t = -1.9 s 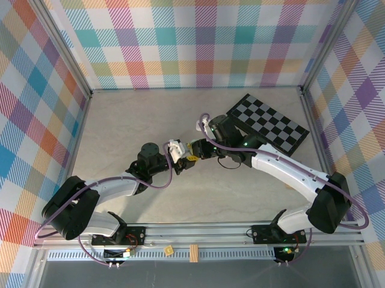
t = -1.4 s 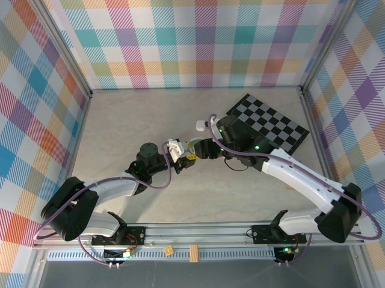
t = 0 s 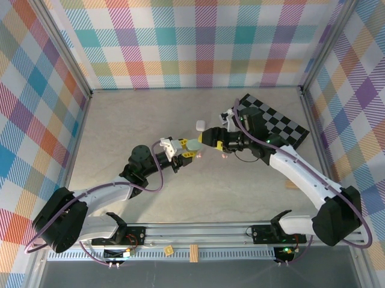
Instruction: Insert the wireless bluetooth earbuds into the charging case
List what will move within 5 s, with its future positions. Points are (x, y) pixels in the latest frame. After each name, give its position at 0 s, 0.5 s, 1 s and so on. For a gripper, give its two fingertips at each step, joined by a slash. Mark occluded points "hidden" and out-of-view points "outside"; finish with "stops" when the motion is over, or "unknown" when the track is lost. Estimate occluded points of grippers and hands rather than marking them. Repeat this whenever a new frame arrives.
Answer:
mint green charging case: (193, 145) (191, 143) (193, 141) (210, 135) (213, 141) (215, 141) (216, 142) (216, 142) hidden hidden hidden
pink charging case: hidden hidden hidden (167, 157) (167, 157) hidden hidden hidden hidden (194, 151) (195, 150)
robot's left gripper: (192, 144)/(195, 150) (190, 141)/(194, 148) (187, 139)/(195, 154) (162, 148)/(180, 161) (157, 153)/(176, 162) (155, 156)/(172, 165) (158, 157)/(169, 163) (162, 159)/(169, 162) (180, 148)/(185, 153) (194, 150)/(197, 157) (194, 150)/(197, 158)
robot's right gripper: (199, 140)/(209, 144) (190, 140)/(193, 145) (192, 140)/(193, 142) (209, 133)/(212, 135) (211, 137)/(216, 139) (215, 130)/(228, 135) (220, 133)/(234, 139) (220, 133)/(234, 138) (210, 139)/(219, 144) (199, 148)/(207, 152) (198, 151)/(200, 152)

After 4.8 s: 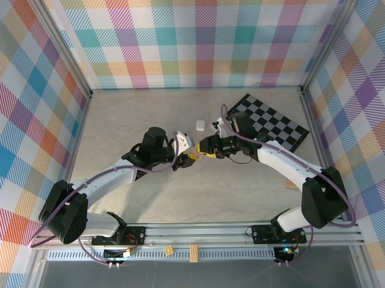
pink charging case: (194, 151) (197, 148) (195, 134) (195, 132) (195, 132) (195, 139) (196, 146) (195, 149) (194, 150) stops
robot's left gripper: (194, 150)/(197, 157) (190, 144)/(198, 162) (190, 132)/(198, 149) (193, 128)/(198, 142) (196, 131)/(198, 139) (196, 133)/(199, 141) (195, 146)/(197, 153) (194, 150)/(195, 157) (194, 152)/(195, 159) (193, 153)/(194, 160) (192, 154)/(193, 162)
robot's right gripper: (197, 150)/(202, 153) (199, 147)/(201, 148) (201, 132)/(202, 134) (201, 131)/(201, 133) (201, 131)/(201, 134) (202, 130)/(203, 137) (202, 149)/(211, 135) (199, 156)/(209, 137) (200, 140)/(214, 123) (209, 135)/(224, 123) (223, 142)/(241, 138)

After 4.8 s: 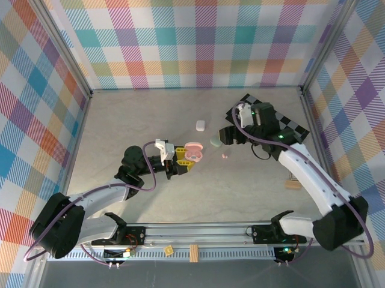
pink earbud: (225, 156) (225, 156) (225, 156) hidden hidden hidden hidden (208, 148) (203, 151) (198, 154) (196, 154)
robot's right gripper: (221, 133)/(238, 128) (222, 149)/(236, 144) (223, 154)/(230, 149) (222, 157)/(227, 153) (223, 156)/(228, 153) (224, 155)/(227, 152) (221, 142)/(225, 141) (209, 150)/(212, 148) (200, 154)/(202, 152) (201, 153)/(203, 151) (199, 154)/(205, 149)

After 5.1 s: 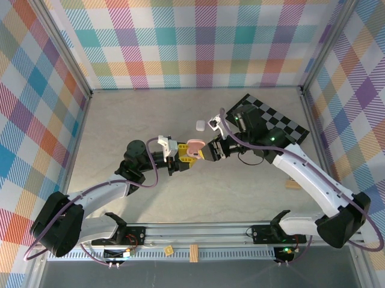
pink charging case: (196, 149) (190, 149) (188, 149) (188, 150) (188, 150) (188, 151) (187, 150) (186, 145) (187, 140) stops
pink earbud: (196, 154) (194, 153) (192, 153) (192, 154) (192, 154) (192, 155) (192, 154) (191, 148) (191, 143) hidden hidden
pink earbud: hidden (199, 156) (199, 156) (199, 156) (199, 156) (199, 156) (200, 154) (208, 144) (206, 135) hidden hidden
robot's left gripper: (194, 150)/(196, 158) (188, 150)/(190, 158) (186, 150)/(188, 158) (186, 151)/(188, 159) (186, 152)/(188, 159) (186, 152)/(188, 160) (186, 152)/(188, 160) (184, 146)/(187, 154) (185, 143)/(189, 149) stops
robot's right gripper: (200, 152)/(206, 147) (215, 138)/(225, 136) (204, 145)/(213, 148) (199, 151)/(204, 154) (194, 153)/(199, 155) (195, 154)/(198, 156) (196, 154)/(199, 155) (213, 139)/(215, 140) (202, 131)/(205, 130) (188, 138)/(191, 137) (186, 141)/(189, 140)

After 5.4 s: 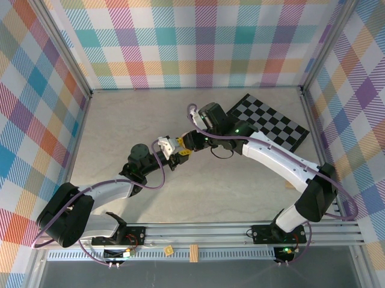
pink charging case: (188, 140) (188, 141) (188, 142) (189, 141) (189, 140) (188, 139) (195, 143) (208, 158) (211, 168) stops
robot's left gripper: (187, 142)/(191, 149) (186, 141)/(190, 148) (187, 143)/(190, 150) (186, 143)/(190, 150) (187, 140)/(191, 147) (187, 137)/(191, 144) (181, 138)/(192, 157) (179, 156)/(188, 176) (178, 156)/(188, 176) (141, 145)/(161, 153) (126, 149)/(147, 151)
robot's right gripper: (184, 143)/(188, 141) (187, 139)/(196, 135) (191, 126)/(206, 123) (188, 134)/(202, 131) (193, 136)/(202, 140) (188, 138)/(190, 141) (196, 139)/(198, 140) (207, 159)/(211, 160) (207, 164)/(217, 169) (231, 139)/(252, 140) (254, 142)/(274, 143)

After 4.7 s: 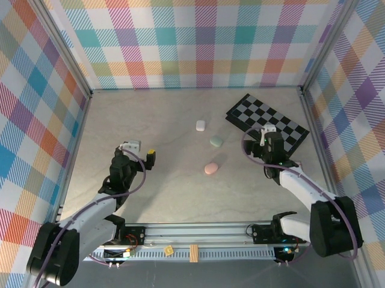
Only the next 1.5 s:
robot's left gripper: (128, 146)/(150, 150) (124, 145)/(145, 146) (124, 141)/(144, 141) (125, 141)/(145, 141)

